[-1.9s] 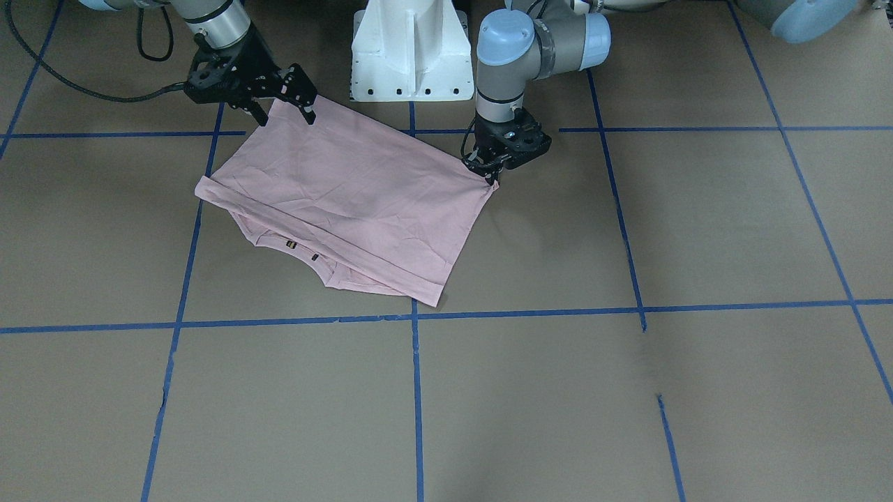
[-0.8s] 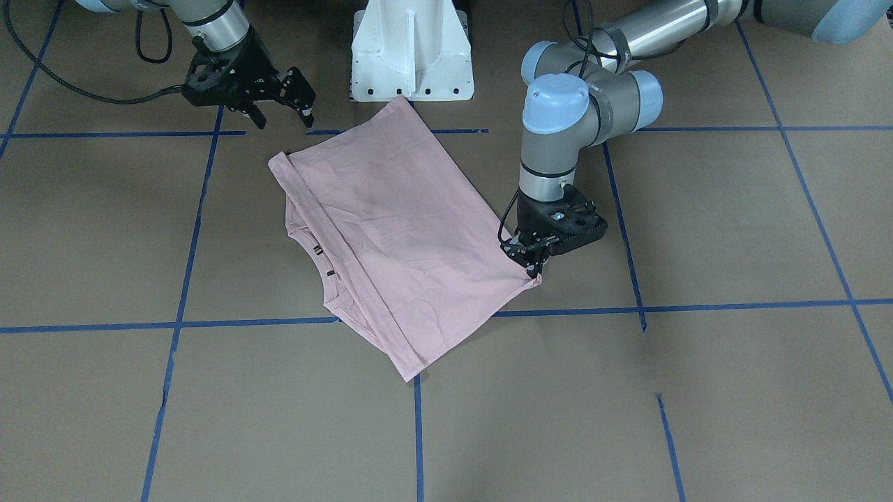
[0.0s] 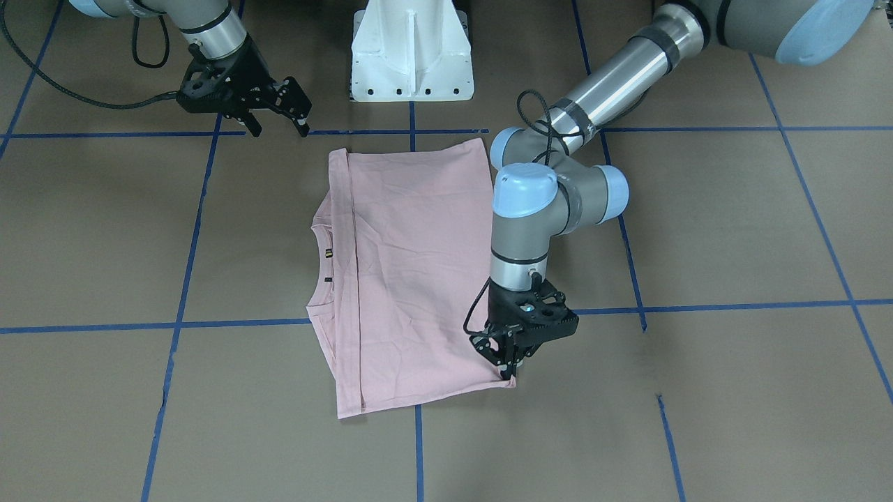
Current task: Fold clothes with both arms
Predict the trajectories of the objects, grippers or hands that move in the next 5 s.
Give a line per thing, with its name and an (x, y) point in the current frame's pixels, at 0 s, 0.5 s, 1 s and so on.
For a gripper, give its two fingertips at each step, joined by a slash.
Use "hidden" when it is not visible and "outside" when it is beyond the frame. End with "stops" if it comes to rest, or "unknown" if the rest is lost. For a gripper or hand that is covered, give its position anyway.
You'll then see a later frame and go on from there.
robot's left gripper: (508, 380)/(508, 380) (514, 401)/(507, 403) (530, 367)/(486, 376) (551, 264)/(508, 276) (520, 174)/(485, 193) (510, 156)/(479, 176) (507, 153)/(478, 173) (503, 153)/(477, 171) (489, 163)/(488, 164) stops
robot's right gripper: (307, 137)/(262, 138) (305, 141)/(260, 141) (303, 148)/(258, 148) (303, 151)/(257, 150) (309, 151)/(264, 151) (310, 152)/(265, 152) (310, 152)/(265, 152) (310, 152)/(265, 152) (309, 152)/(264, 152) (312, 158)/(268, 155) (337, 161)/(294, 154)

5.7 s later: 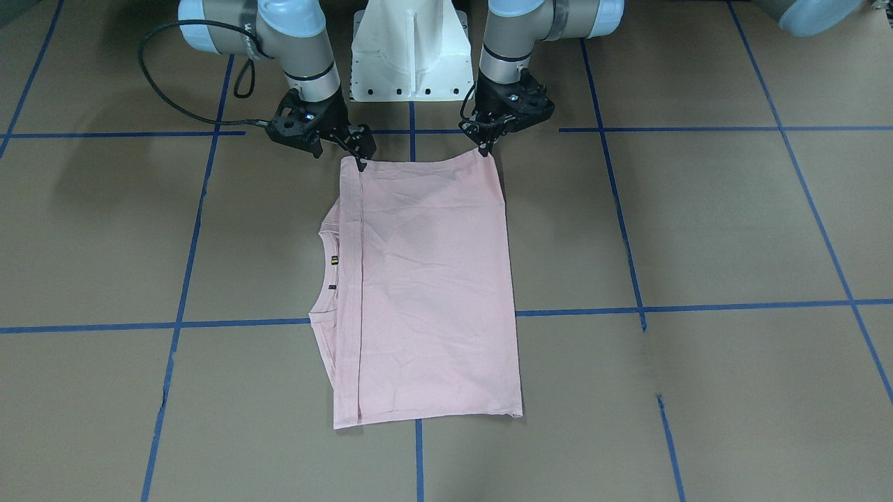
pink T-shirt: (420, 290) (420, 290) (420, 290) (419, 288) (418, 287) (418, 277) (422, 252) (425, 228) (427, 218) (427, 230) (427, 242)
robot's left gripper: (484, 156)/(484, 156) (485, 157)/(484, 157) (485, 157)/(485, 157) (485, 157)/(484, 157) (486, 158)/(485, 158) (485, 156)/(484, 156) (489, 131)/(488, 131) (485, 91)/(484, 91) (484, 90)/(483, 90) (489, 126)/(488, 127) (497, 154)/(496, 155)
robot's right gripper: (364, 172)/(322, 160) (366, 182)/(326, 168) (373, 184)/(333, 170) (372, 184)/(338, 171) (357, 180)/(355, 179) (361, 175)/(359, 174) (362, 164)/(360, 164) (362, 118)/(360, 118) (363, 115)/(361, 115) (368, 149)/(366, 149) (362, 173)/(359, 173)

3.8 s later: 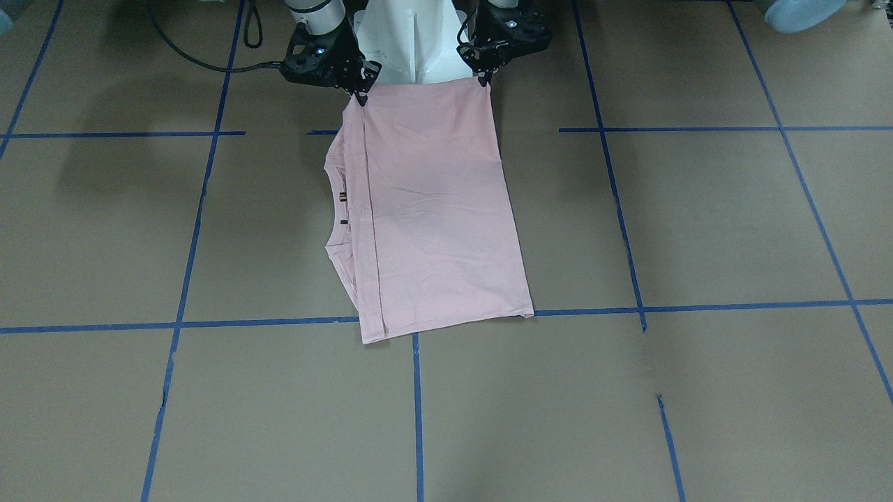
pink T-shirt: (427, 213) (427, 225) (427, 237) (428, 251) (429, 268) (432, 290) (434, 305) stops
robot's left gripper: (483, 86)/(482, 86) (487, 108)/(486, 108) (494, 148)/(494, 148) (495, 158)/(494, 158) (513, 221)/(512, 221) (549, 302)/(533, 309) (568, 304)/(525, 321) (639, 310)/(588, 320) (806, 301)/(743, 300) outside outside
robot's right gripper: (365, 106)/(363, 106) (366, 135)/(364, 135) (365, 166)/(363, 166) (365, 184)/(363, 183) (381, 265)/(379, 265) (402, 363)/(390, 360) (400, 403)/(347, 391) (322, 408)/(259, 403) (97, 377)/(24, 388) outside outside

